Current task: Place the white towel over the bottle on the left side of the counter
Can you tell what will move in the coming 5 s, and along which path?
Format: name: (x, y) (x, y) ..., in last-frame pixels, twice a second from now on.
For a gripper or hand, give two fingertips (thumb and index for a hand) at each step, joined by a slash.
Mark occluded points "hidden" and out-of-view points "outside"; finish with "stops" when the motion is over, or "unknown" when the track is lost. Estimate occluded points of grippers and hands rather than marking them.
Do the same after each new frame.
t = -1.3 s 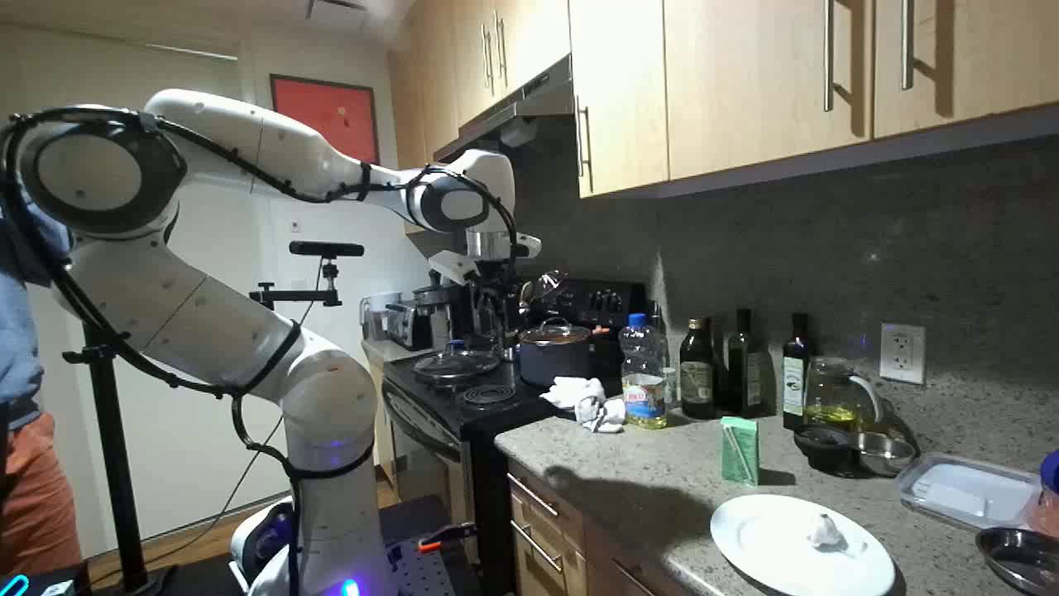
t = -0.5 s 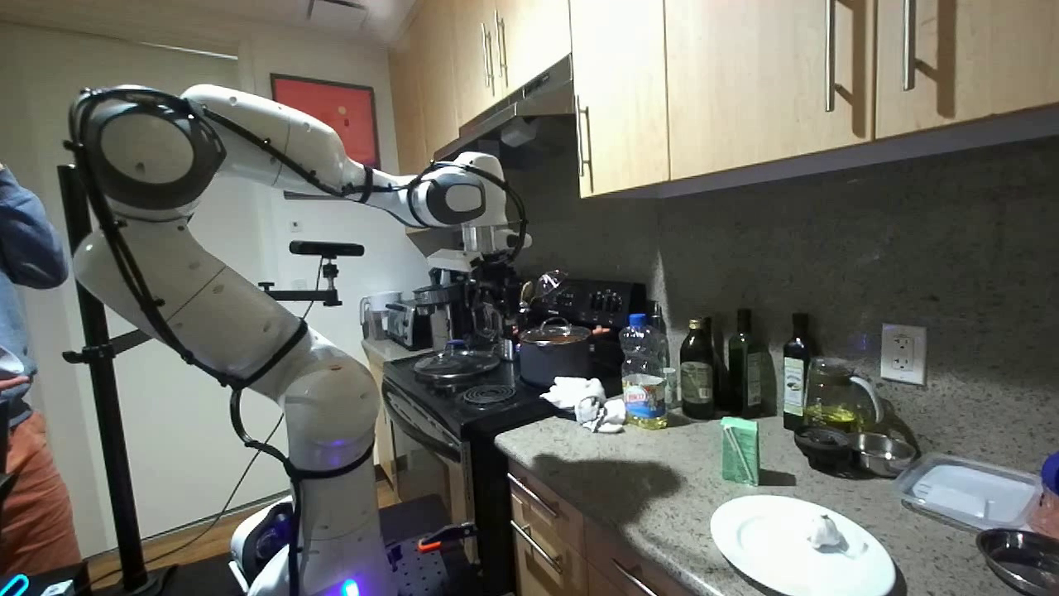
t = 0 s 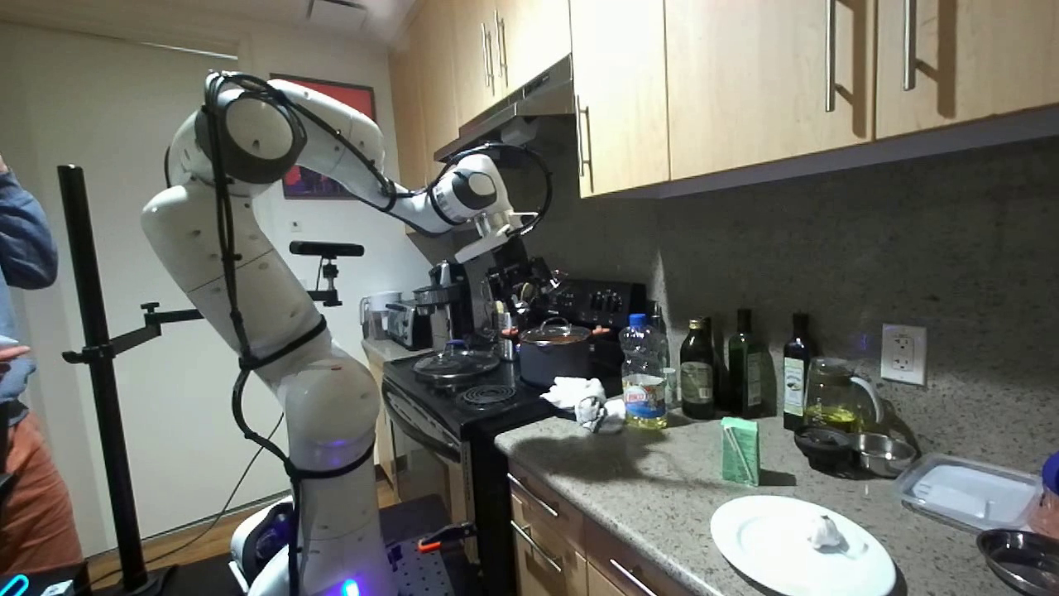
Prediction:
gripper: (547, 304)/(516, 314) (553, 292)/(523, 306) (559, 308)/(528, 319) (562, 335)/(531, 341) (557, 355)/(526, 357) (555, 370)/(523, 369) (559, 373)/(528, 372) (571, 385)/(540, 384) (581, 394)/(549, 392) (588, 382)/(557, 383) (600, 387)/(569, 388)

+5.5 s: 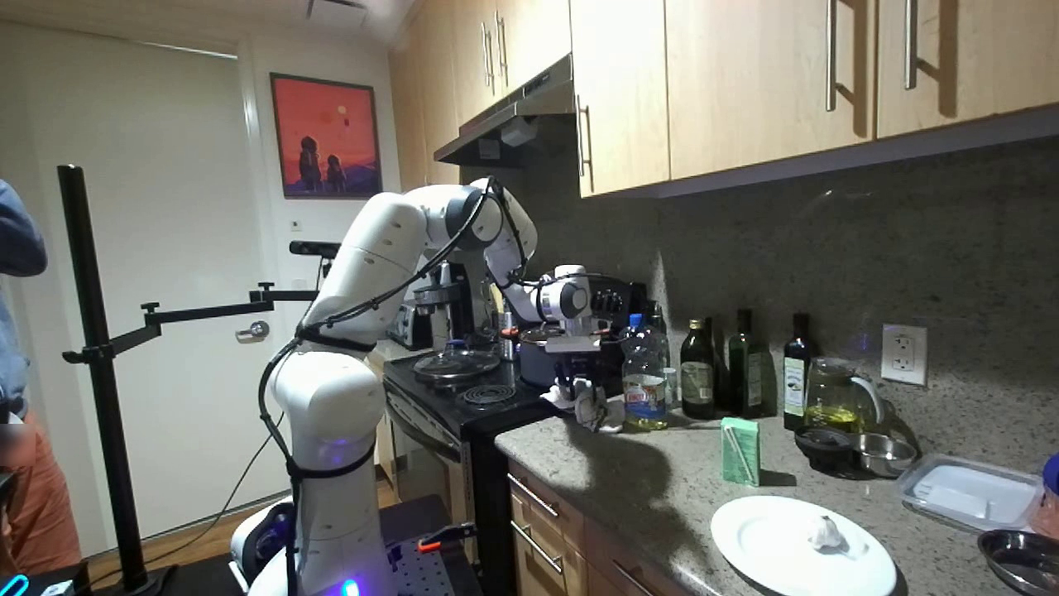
white towel: (586, 402) (586, 400) (586, 387) (596, 368) (610, 348) (617, 341) (623, 335) (631, 330) (634, 326) stops
human hand: (5, 425)/(23, 432) outside (3, 358)/(18, 366) outside (1, 330)/(9, 337) (8, 318)/(31, 326) (24, 324)/(58, 331) (36, 328)/(71, 334) outside outside outside
gripper: (596, 398)/(574, 398) (587, 387)/(584, 387) (590, 359)/(588, 360) (595, 322)/(593, 323) (608, 298)/(606, 299) (613, 292)/(611, 293) (617, 282)/(616, 284) (630, 278)/(629, 279) (640, 271)/(638, 272) (638, 268)/(636, 269) (621, 262)/(619, 263)

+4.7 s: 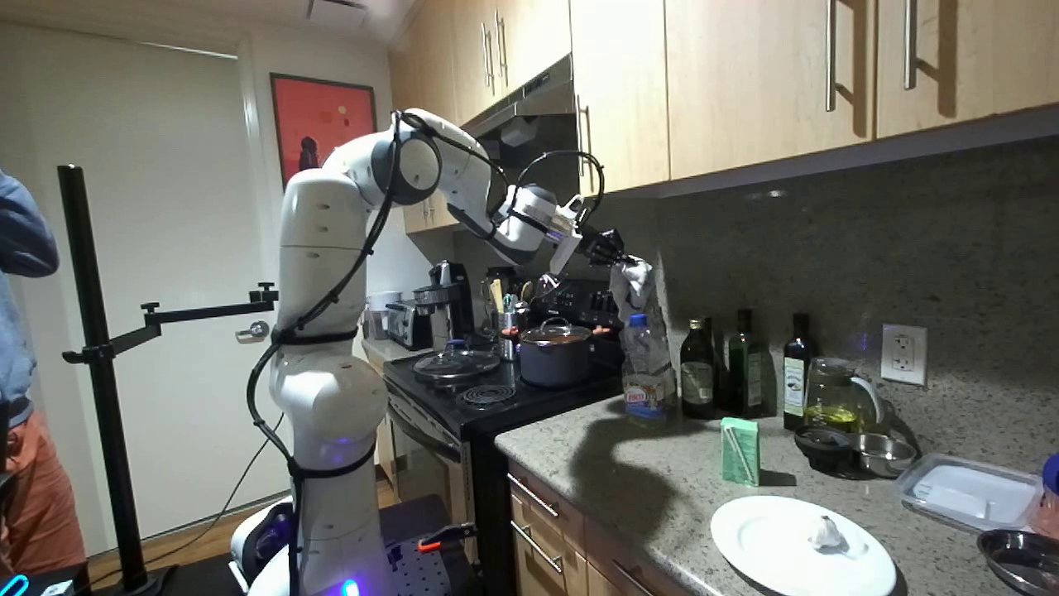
white towel: (639, 320) (633, 322) (627, 324) (623, 319) (630, 311) (646, 309) (636, 308) (640, 320) (639, 336) (637, 337) (634, 352)
gripper: (632, 263)/(631, 264) (613, 265)/(612, 266) (614, 268)/(613, 269) (608, 262)/(607, 264) (622, 249)/(621, 251) (634, 247)/(633, 248) (616, 239)/(615, 241) (630, 259)/(629, 261) (619, 288)/(618, 290) (608, 288)/(607, 290) (609, 281)/(598, 292)

